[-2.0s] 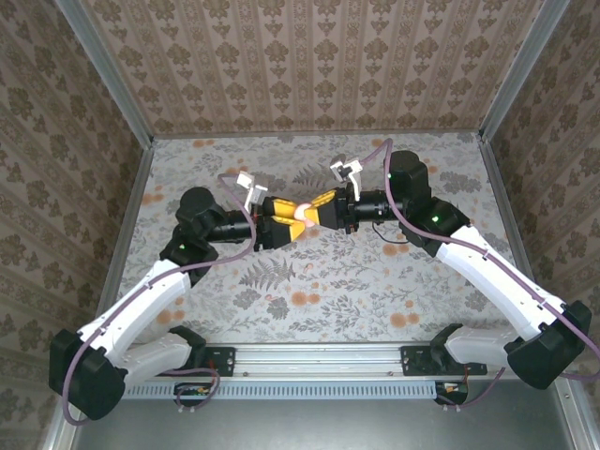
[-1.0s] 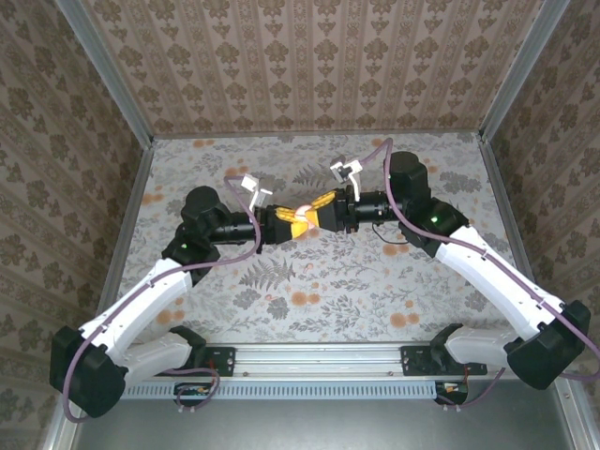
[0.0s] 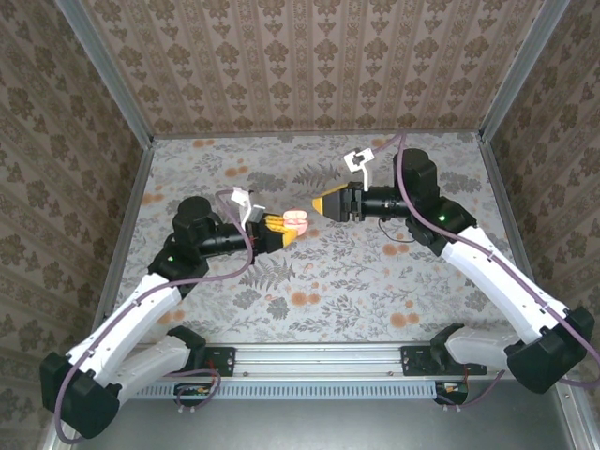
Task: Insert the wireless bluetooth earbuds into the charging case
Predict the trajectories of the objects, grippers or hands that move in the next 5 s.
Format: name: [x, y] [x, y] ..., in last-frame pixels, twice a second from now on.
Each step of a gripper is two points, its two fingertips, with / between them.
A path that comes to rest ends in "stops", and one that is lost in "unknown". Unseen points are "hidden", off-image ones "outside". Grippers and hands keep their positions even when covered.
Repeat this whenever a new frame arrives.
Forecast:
round pink charging case: [295, 222] [263, 225] [252, 225] [241, 225] [230, 225] [230, 225] [232, 225] [241, 222] [257, 219] [271, 215] [277, 220]
pink earbud: [269, 298] [269, 298] hidden hidden hidden hidden hidden hidden hidden hidden [276, 221]
robot's left gripper: [294, 228]/[294, 230] [263, 232]/[264, 234] [241, 234]/[243, 236] [231, 233]/[233, 235] [231, 233]/[233, 235] [231, 233]/[233, 235] [233, 233]/[235, 235] [241, 229]/[243, 232] [258, 223]/[260, 225] [272, 219]/[274, 222] [278, 226]/[279, 228]
robot's right gripper: [314, 202]/[322, 197] [312, 239]/[324, 237] [273, 294]/[283, 287] [264, 297]/[271, 291] [265, 298]/[272, 292] [265, 300]/[272, 293] [267, 297]/[271, 293] [284, 274]/[288, 272] [306, 237]/[311, 237] [298, 224]/[302, 225] [279, 219]/[283, 219]

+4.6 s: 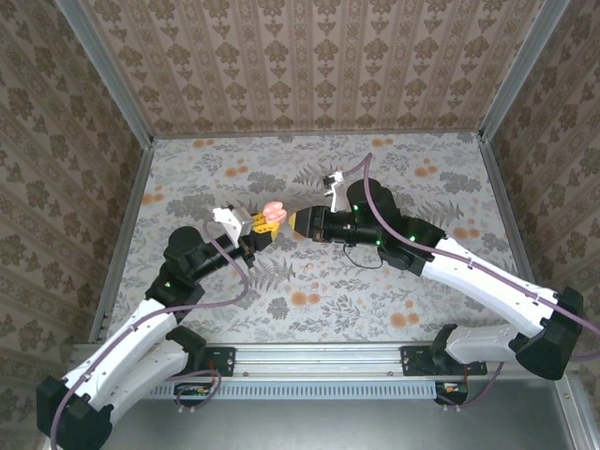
round pink charging case: [274, 214] [277, 221] [278, 226] [281, 228] [283, 230] [284, 229] [285, 228] [285, 226] [284, 224] [283, 221] [282, 218]
pink earbud: hidden [276, 221] [280, 223] [280, 227] [280, 230] [281, 231] [283, 231] [284, 229] [285, 224] [286, 219] [284, 219]
robot's left gripper: [274, 220]/[276, 222] [279, 228]/[280, 230] [279, 231]/[281, 234] [278, 230]/[280, 233] [285, 236]/[286, 239] [287, 241]/[288, 244] [286, 237]/[287, 240] [286, 232]/[287, 234] [284, 227]/[286, 230] stops
robot's right gripper: [291, 221]/[295, 222] [278, 218]/[282, 219] [282, 216]/[285, 217] [281, 220]/[284, 221] [281, 228]/[285, 228] [288, 240]/[291, 238] [282, 235]/[285, 234] [285, 221]/[288, 222] [288, 216]/[290, 218] [286, 212]/[288, 214] [284, 213]/[286, 215]

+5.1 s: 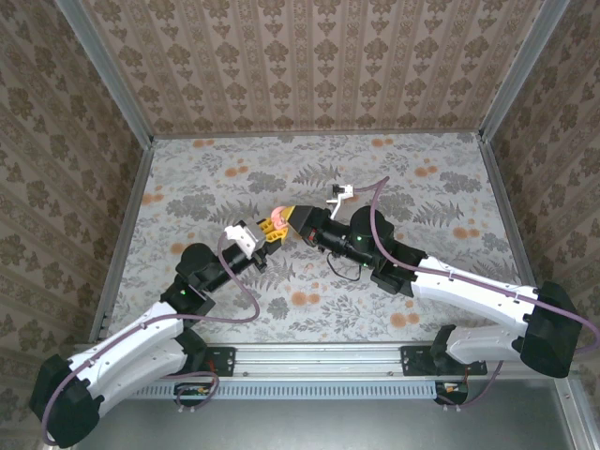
round pink charging case: [281, 217] [281, 217] [282, 218] [283, 219] [290, 222] [299, 228] [301, 229] [301, 229] stops
pink earbud: [283, 219] [283, 220] [284, 221] [286, 222] [292, 225] [300, 230] [302, 231] [302, 231] [302, 231] hidden hidden
robot's left gripper: [282, 224]/[284, 226] [282, 223]/[284, 226] [282, 224]/[283, 226] [282, 224]/[284, 226] [289, 227]/[290, 230] [300, 236]/[300, 238] stops
robot's right gripper: [284, 213]/[285, 215] [285, 214]/[287, 216] [289, 218]/[293, 223] [297, 221]/[304, 225] [301, 213]/[310, 211] [300, 242]/[309, 233] [301, 245]/[309, 235] [301, 243]/[307, 235] [298, 240]/[304, 234] [293, 238]/[299, 232] [292, 238]/[298, 232]

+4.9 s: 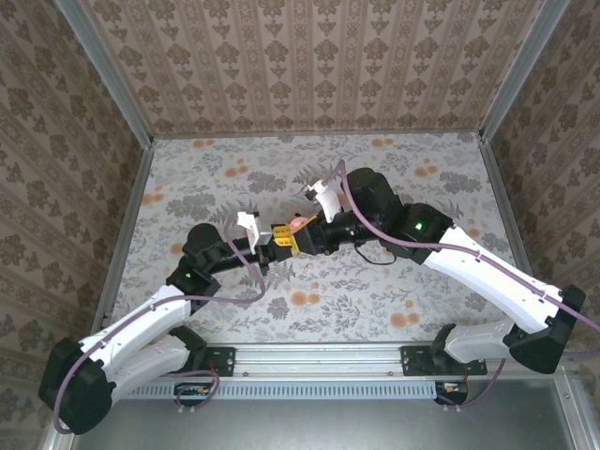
round pink charging case: [300, 228] [282, 226] [266, 226] [261, 231] stops
robot's left gripper: [301, 236]/[301, 238] [296, 233]/[297, 235] [263, 232]/[265, 234] [259, 237]/[261, 239] stops
robot's right gripper: [292, 238]/[298, 232] [303, 226]/[312, 221] [322, 236]/[334, 236] [305, 268]/[317, 270] [303, 273]/[316, 275] [300, 269]/[313, 271] [302, 268]/[316, 270] [304, 267]/[318, 270] [303, 267]/[315, 269] [298, 264]/[309, 265] [302, 265]/[309, 265]

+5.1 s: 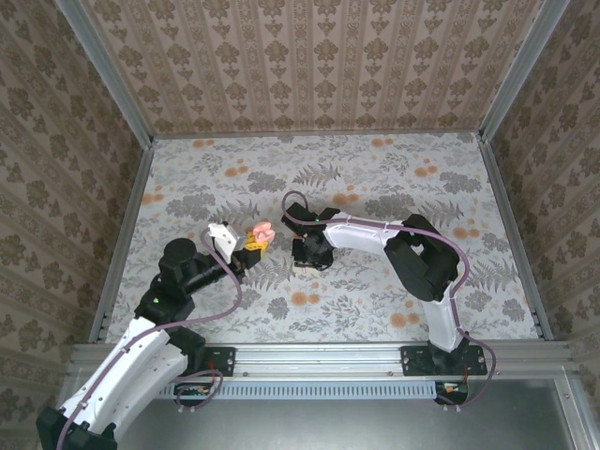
round pink charging case: [263, 233] [272, 232] [280, 232] [292, 233] [296, 231] [295, 227] [295, 224] [295, 223] [296, 222] [298, 220] [307, 221]
pink earbud: [266, 234] [275, 234] [284, 234] [296, 235] [299, 234] [299, 230] [299, 228] [298, 227] hidden [302, 222] [311, 224]
pink earbud: hidden hidden hidden hidden [313, 208] [309, 212] [302, 217] [298, 218] [295, 220] [297, 219] [306, 220]
robot's left gripper: [262, 239]/[264, 241] [263, 239]/[264, 241] [276, 236]/[277, 238] [292, 237]/[293, 239] [294, 236]/[295, 239] [295, 232]/[297, 235] [296, 229]/[298, 232] [296, 228]/[298, 231] [296, 228]/[298, 231] [298, 226]/[299, 229] [306, 227]/[307, 229]
robot's right gripper: [302, 265]/[309, 265] [307, 257]/[313, 258] [318, 218]/[323, 219] [325, 205]/[330, 204] [323, 203]/[327, 202] [307, 213]/[310, 211] [302, 217]/[306, 215] [301, 218]/[304, 216] [296, 222]/[304, 217] [306, 213]/[320, 206] [327, 196]/[336, 195]

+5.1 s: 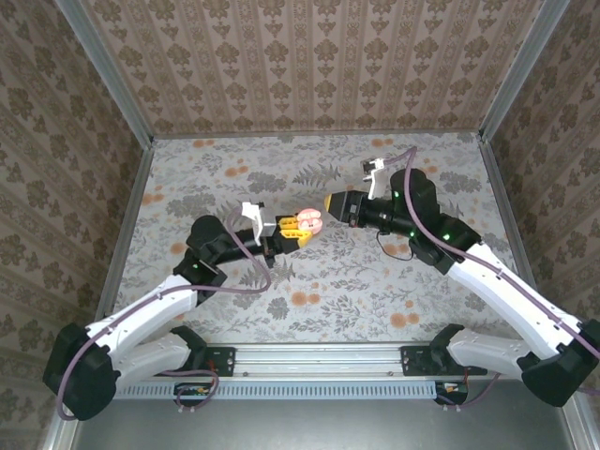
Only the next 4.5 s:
round pink charging case: [309, 221] [313, 223] [317, 225] [318, 223] [315, 227] [309, 247] hidden [298, 258] stops
robot's left gripper: [309, 228]/[309, 231] [315, 228]/[315, 231] [318, 231]/[318, 233] [318, 227]/[318, 230] [313, 226]/[314, 228] [308, 252]/[309, 252] [297, 260]/[304, 262] [260, 234]/[287, 242] [197, 209]/[230, 214] [178, 221]/[212, 220]
robot's right gripper: [326, 200]/[333, 201] [315, 211]/[319, 212] [320, 211]/[324, 212] [326, 215]/[331, 214] [360, 225]/[379, 225] [391, 244]/[421, 250] [404, 243]/[439, 251] [413, 228]/[451, 233] [425, 222]/[460, 230] [413, 217]/[447, 221]

